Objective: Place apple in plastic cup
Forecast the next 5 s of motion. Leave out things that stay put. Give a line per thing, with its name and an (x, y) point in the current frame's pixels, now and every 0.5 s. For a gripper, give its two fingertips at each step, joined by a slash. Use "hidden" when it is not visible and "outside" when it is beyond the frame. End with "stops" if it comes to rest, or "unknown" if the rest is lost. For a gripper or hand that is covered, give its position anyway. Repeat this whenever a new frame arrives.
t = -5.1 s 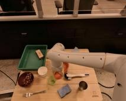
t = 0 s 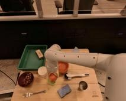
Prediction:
robot gripper: (48, 77)/(58, 77) (48, 77)/(58, 77) (48, 77)/(57, 77) (48, 77)/(57, 77) (48, 77)/(57, 77) (48, 77)/(57, 77) (48, 77)/(57, 77) (47, 77)/(56, 77) (46, 77)/(56, 77) (44, 77)/(57, 77) (43, 76)/(59, 77)

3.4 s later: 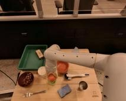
robot gripper: (47, 77)/(56, 77) (47, 77)/(56, 77) (45, 77)/(57, 77) (43, 76)/(59, 77) stops

